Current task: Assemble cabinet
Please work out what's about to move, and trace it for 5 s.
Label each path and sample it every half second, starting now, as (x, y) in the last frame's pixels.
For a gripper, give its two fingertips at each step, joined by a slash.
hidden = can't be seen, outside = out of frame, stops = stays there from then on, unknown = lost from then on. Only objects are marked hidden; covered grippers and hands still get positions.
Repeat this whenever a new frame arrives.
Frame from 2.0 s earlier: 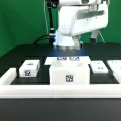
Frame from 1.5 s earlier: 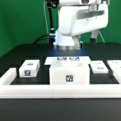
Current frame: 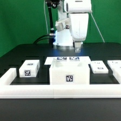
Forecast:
white open cabinet body: (69, 72) (69, 72) (69, 72) (69, 72) (69, 72) (70, 72) (72, 73) (81, 74) (90, 74) (99, 75) (102, 76)
gripper: (78, 51)/(76, 47) (79, 55)/(78, 51) (77, 66)/(77, 60) (77, 67)/(77, 62) (77, 65)/(77, 65) (77, 65)/(77, 65) (78, 65)/(78, 65) (86, 66)/(86, 66) (93, 68)/(93, 68) (102, 68)/(102, 68) (105, 68)/(104, 68)

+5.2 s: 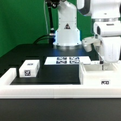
white cabinet door panel: (117, 67) (117, 67) (117, 67) (117, 67) (117, 67) (117, 67) (117, 67) (117, 67) (117, 67) (115, 63) (114, 59)
gripper: (105, 70)/(103, 67) (106, 71)/(102, 66) (106, 71)/(102, 65) (111, 52)/(106, 48) outside outside/(117, 52) (120, 58)/(116, 53) outside/(117, 61) (119, 66)/(117, 63) (118, 65)/(118, 65) (118, 65)/(118, 64)

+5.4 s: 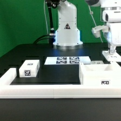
white cabinet door panel: (112, 56) (105, 54) (102, 54) (101, 54) (102, 56) (102, 57) (103, 57) (103, 57) (102, 57) (104, 57) (103, 57)
gripper: (113, 54)/(113, 53) (106, 52)/(105, 52) (100, 51)/(100, 50) (100, 51)/(99, 51) (101, 54)/(101, 53) (101, 54)/(101, 54) (102, 54)/(102, 54) (102, 54)/(102, 54) (101, 53)/(101, 53) (103, 54)/(103, 53) (102, 54)/(102, 54)

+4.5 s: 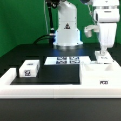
white cabinet door panel: (104, 57) (103, 57) (104, 59) (106, 61) (108, 65) (108, 66) (109, 68) stops
gripper: (103, 54)/(103, 53) (102, 54)/(102, 54) (104, 56)/(104, 56) (104, 57)/(104, 57) (106, 61)/(106, 61) (108, 62)/(107, 62) (109, 65)/(108, 64) (110, 64)/(108, 62) (111, 57)/(108, 54) (111, 56)/(108, 52) (110, 54)/(108, 51)

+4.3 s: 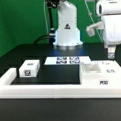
white cabinet door panel: (99, 67) (99, 67) (99, 67) (99, 67) (99, 67) (99, 67) (99, 66) (98, 62) (95, 58) (94, 56) (89, 57)
gripper: (111, 57)/(108, 54) (111, 54)/(108, 50) (107, 57)/(104, 52) (106, 57)/(104, 52) (101, 64)/(99, 59) (100, 65)/(99, 61) (100, 63)/(100, 63) (100, 63)/(100, 62) (95, 53)/(95, 53) (95, 54)/(94, 53) (91, 54)/(90, 54)

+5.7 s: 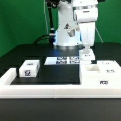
white cabinet door panel: (87, 55) (88, 55) (88, 54) (88, 54) (88, 55) (87, 56) (88, 57) (89, 58) (89, 59) (90, 61) (90, 63)
gripper: (88, 52)/(88, 51) (88, 52)/(88, 51) (89, 51)/(89, 51) (89, 52)/(89, 51) (88, 52)/(88, 52) (88, 53)/(88, 53) (89, 54)/(89, 54) (89, 55)/(89, 54) (90, 56)/(89, 55) (90, 58)/(90, 57) (90, 59)/(90, 59)

